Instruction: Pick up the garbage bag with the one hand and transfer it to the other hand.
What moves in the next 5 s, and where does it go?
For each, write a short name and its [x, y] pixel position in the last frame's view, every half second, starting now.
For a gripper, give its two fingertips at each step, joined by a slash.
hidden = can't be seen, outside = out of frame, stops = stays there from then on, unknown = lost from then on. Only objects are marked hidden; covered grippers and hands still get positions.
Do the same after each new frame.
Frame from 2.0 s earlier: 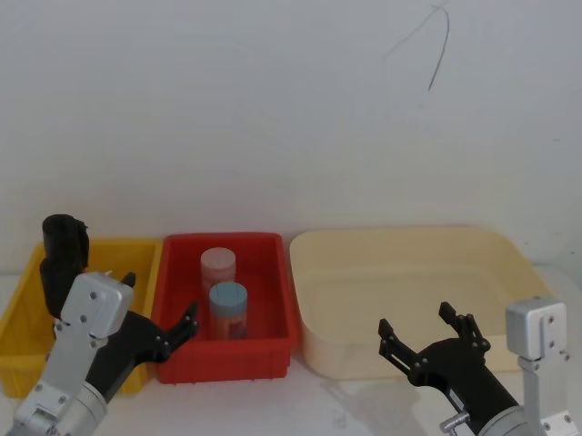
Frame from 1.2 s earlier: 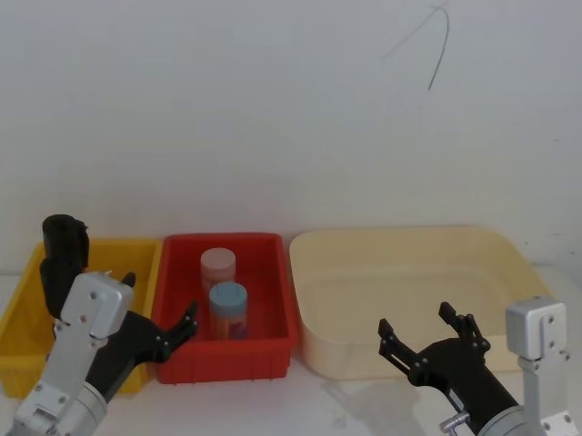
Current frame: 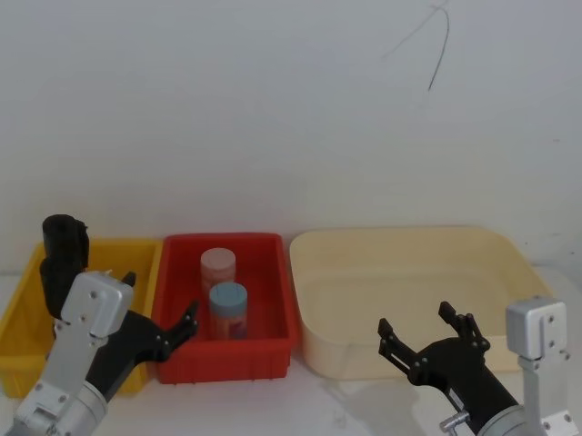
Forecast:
robot's left gripper: [142, 274]/[201, 304] [136, 245]/[198, 276] [86, 236]/[152, 264] [25, 251]/[95, 273] [12, 255]/[82, 271] [4, 256]/[74, 265] [19, 252]/[84, 259] [31, 257]/[94, 265] [19, 265]/[83, 273] [15, 268]/[79, 276] [14, 269]/[78, 277]
robot's right gripper: [384, 317]/[443, 300] [371, 289]/[430, 273] [316, 262]/[375, 242] [264, 267]/[322, 246] [233, 264]/[292, 242] [219, 261]/[280, 239] [223, 261]/[283, 241] [221, 262]/[281, 244] [223, 257]/[282, 240] [218, 254]/[276, 236] [212, 274]/[266, 254]

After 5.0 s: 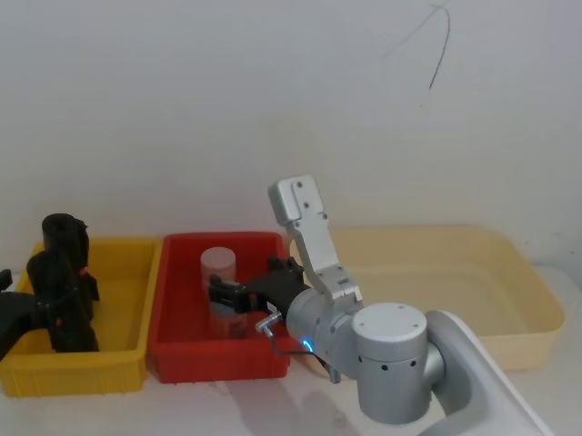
robot's left gripper: [14, 269]/[78, 277] [14, 269]/[78, 277] [14, 269]/[78, 277] [14, 269]/[78, 277] [14, 269]/[78, 277] [14, 269]/[78, 277] [14, 269]/[78, 277] [21, 269]/[72, 276] [31, 270]/[62, 274] stops
robot's right gripper: [212, 274]/[266, 254] [209, 276]/[261, 256] [208, 282]/[258, 261] [204, 292]/[254, 271] [203, 300]/[252, 278] [204, 301]/[249, 281] [210, 299]/[243, 284] stops

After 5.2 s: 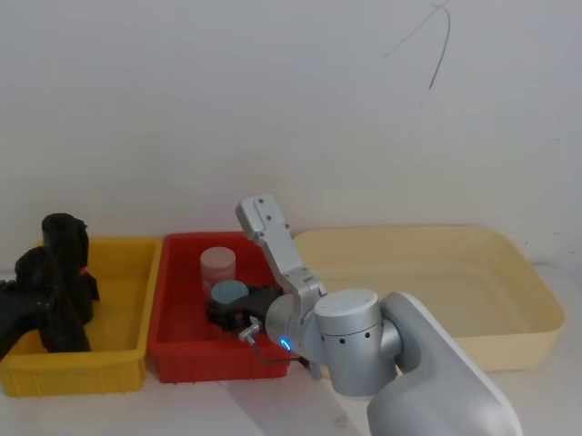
black garbage bag roll: [53, 302] [53, 302] [57, 282] [84, 223] [122, 184] [183, 170] [236, 168] [252, 180] [258, 183] stops
toothpick jar with blue lid: [230, 310] [230, 310] [231, 297] [247, 240] [295, 199] [367, 195] [431, 215] [438, 262] [444, 300] [448, 304] [448, 304]
robot's left gripper: [35, 271]/[57, 274] [35, 271]/[57, 274] [38, 244]/[61, 247] [59, 183]/[83, 188] [101, 140]/[124, 147] [174, 126]/[194, 135] [226, 124]/[244, 133] [247, 136]/[264, 145] [253, 140]/[269, 149] stops
robot's right gripper: [210, 299]/[243, 285] [210, 299]/[243, 285] [214, 282]/[247, 268] [226, 220]/[262, 208] [276, 178]/[313, 166] [354, 175]/[391, 166] [416, 195]/[454, 188] [423, 213]/[468, 205] [416, 218]/[474, 208] [389, 217]/[446, 205] [351, 224]/[406, 206]

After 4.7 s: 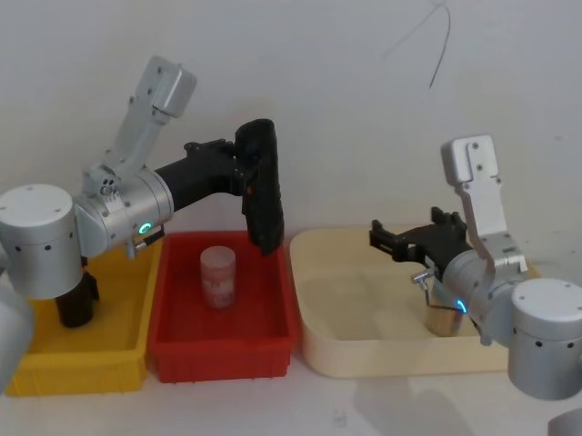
robot's right gripper: [375, 219]/[431, 205] [333, 229]/[386, 209] [275, 248]/[324, 219] [222, 260]/[269, 224] [222, 244]/[272, 211] [243, 223]/[296, 193] [240, 212]/[292, 185] [239, 204]/[291, 180] [247, 194]/[283, 179] stops

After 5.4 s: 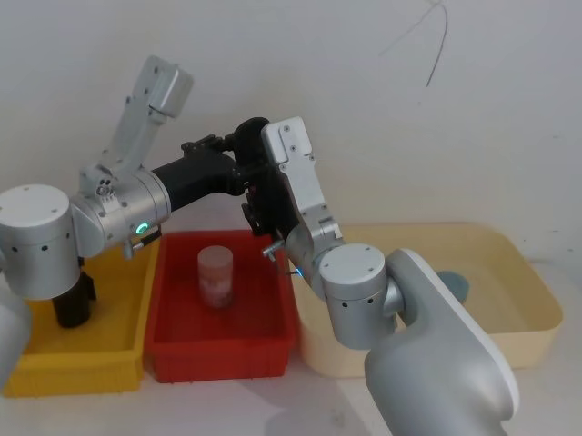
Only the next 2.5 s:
black garbage bag roll: [268, 182] [289, 171] [346, 165] [387, 254] [405, 292] [406, 293]
robot's right gripper: [251, 191]/[281, 180] [274, 179]/[304, 169] [333, 170]/[364, 164] [357, 175]/[407, 168] [365, 177]/[419, 170] [367, 178]/[422, 170]

